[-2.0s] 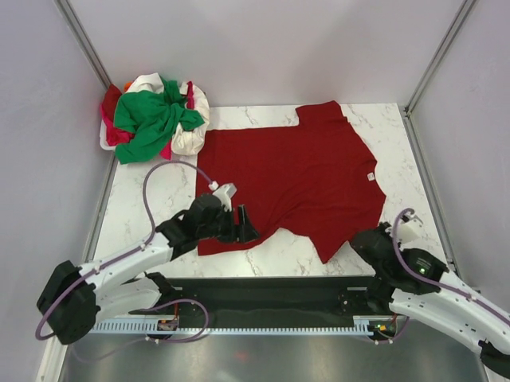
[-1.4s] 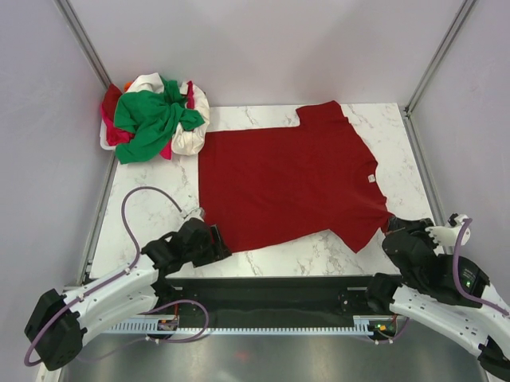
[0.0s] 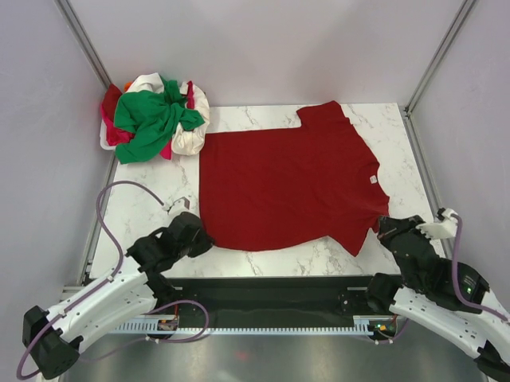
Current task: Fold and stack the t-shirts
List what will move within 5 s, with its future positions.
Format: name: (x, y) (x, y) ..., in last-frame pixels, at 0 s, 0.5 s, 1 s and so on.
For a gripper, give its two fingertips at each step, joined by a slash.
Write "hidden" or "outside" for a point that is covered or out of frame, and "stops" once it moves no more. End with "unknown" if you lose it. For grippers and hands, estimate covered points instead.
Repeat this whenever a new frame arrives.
dark red t-shirt: (291, 180) (288, 171) (291, 168) stops
robot's left gripper: (213, 240)/(213, 240) (202, 210)/(202, 210) (203, 205)/(203, 205) (202, 188)/(202, 188) (204, 184)/(204, 184) (195, 183)/(213, 174) (189, 215)/(208, 204) (194, 211)/(212, 200) (207, 204)/(207, 204) (202, 203)/(202, 203) (202, 210)/(202, 210)
robot's right gripper: (380, 217)/(380, 217) (366, 182)/(366, 182) (366, 167)/(366, 167) (365, 160)/(365, 160) (357, 150)/(357, 150) (348, 133)/(371, 140) (361, 180)/(384, 192) (362, 192)/(380, 204) (370, 198)/(370, 198) (380, 195)/(386, 201) (369, 194)/(380, 204)

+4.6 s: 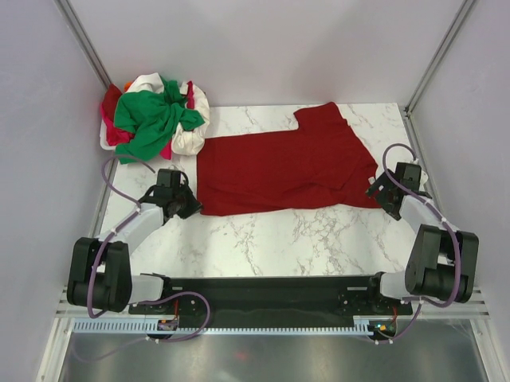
dark red t-shirt: (291, 166) (289, 166) (297, 173) (298, 183) stops
robot's left gripper: (202, 207)/(202, 207) (202, 210)/(202, 210) (199, 211)/(199, 211) (194, 228)/(209, 217) (194, 207)/(213, 201) stops
robot's right gripper: (369, 194)/(387, 210) (373, 200)/(373, 200) (403, 199)/(403, 199) (393, 207)/(408, 230) (364, 205)/(374, 216) (348, 214)/(354, 220) (350, 216)/(354, 220) (351, 214)/(351, 214) (349, 188)/(349, 188) (331, 171)/(338, 174) (326, 125)/(343, 131)

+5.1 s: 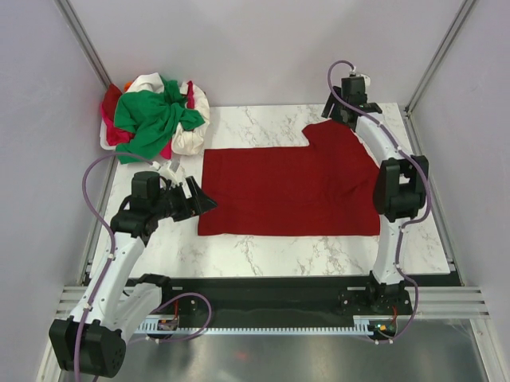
dark red t-shirt: (298, 185) (298, 185) (298, 185) (298, 185) (299, 184) (299, 186) (298, 190) (298, 192) (298, 192) (298, 192) (298, 196)
robot's left gripper: (199, 209)/(216, 204) (198, 210)/(215, 203) (199, 211)/(216, 204) (199, 211)/(216, 204) (193, 183)/(213, 175) (217, 151)/(236, 147) (218, 144)/(236, 141) (215, 148)/(234, 146) (212, 153)/(230, 151) (222, 152)/(222, 152) (217, 154)/(217, 154)
robot's right gripper: (327, 115)/(345, 121) (328, 122)/(349, 127) (330, 116)/(347, 121) (341, 118)/(341, 118) (337, 112)/(337, 112) (335, 130)/(335, 130) (346, 134)/(346, 134) (381, 139)/(381, 139) (384, 140)/(384, 140) (381, 141)/(381, 141) (366, 138)/(366, 138)

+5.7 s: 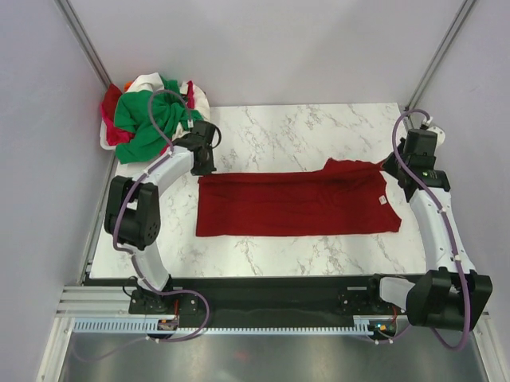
dark red t-shirt: (299, 201) (298, 203) (298, 205) (298, 205) (294, 199) (287, 194) stops
robot's left gripper: (205, 173)/(205, 173) (204, 177)/(204, 177) (185, 198)/(207, 192) (207, 198)/(227, 195) (214, 206)/(234, 204) (261, 248)/(280, 252) (289, 245)/(309, 247) (246, 231)/(266, 231) (238, 261)/(255, 261) (246, 265)/(254, 265) (247, 266)/(252, 266)
robot's right gripper: (388, 163)/(388, 163) (390, 183)/(390, 183) (383, 186)/(404, 205) (359, 192)/(377, 209) (342, 172)/(360, 186) (286, 119)/(304, 127) (284, 105)/(304, 109) (314, 179)/(336, 187) (306, 243)/(329, 248) (295, 266)/(314, 268) (300, 268)/(317, 271)

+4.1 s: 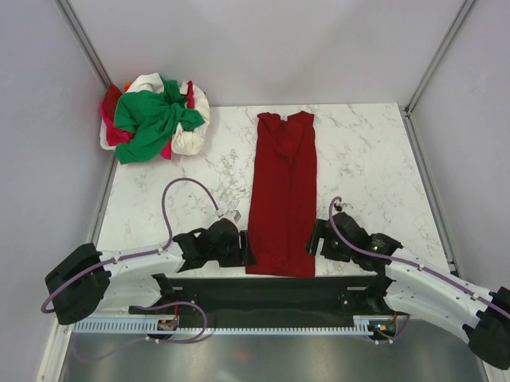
dark red t-shirt: (284, 195) (284, 195) (284, 195) (284, 195) (284, 197) (285, 177) (287, 170) (288, 164) stops
robot's left gripper: (242, 262)/(256, 261) (246, 266)/(253, 265) (247, 266)/(251, 266) (249, 266)/(250, 266) (249, 269)/(249, 269) (262, 233)/(262, 233) (257, 180)/(257, 180) (261, 169)/(261, 169) (240, 154)/(263, 151) (239, 211)/(260, 209) (244, 211)/(263, 207)
robot's right gripper: (304, 248)/(326, 253) (296, 268)/(314, 270) (301, 269)/(317, 271) (308, 272)/(308, 272) (314, 272)/(314, 272) (316, 215)/(316, 215) (326, 179)/(326, 179) (321, 167)/(321, 167) (316, 149)/(341, 154) (312, 205)/(334, 211) (307, 200)/(325, 206)

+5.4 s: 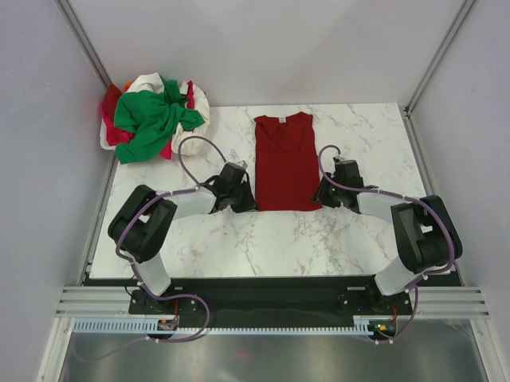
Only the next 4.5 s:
dark red t-shirt: (287, 163) (287, 173) (286, 184) (285, 185) (285, 180) stops
robot's left gripper: (258, 208)/(258, 208) (255, 215)/(255, 215) (251, 230)/(251, 230) (250, 191)/(250, 191) (252, 151)/(253, 150) (240, 140)/(261, 134) (248, 151)/(271, 151) (228, 180)/(250, 181) (219, 62)/(248, 62) (212, 47)/(243, 46)
robot's right gripper: (311, 200)/(315, 201) (315, 212)/(315, 212) (317, 230)/(317, 230) (319, 194)/(319, 194) (310, 161)/(319, 164) (317, 145)/(340, 153) (305, 186)/(327, 192) (294, 176)/(315, 180) (298, 174)/(321, 178) (299, 175)/(322, 179)

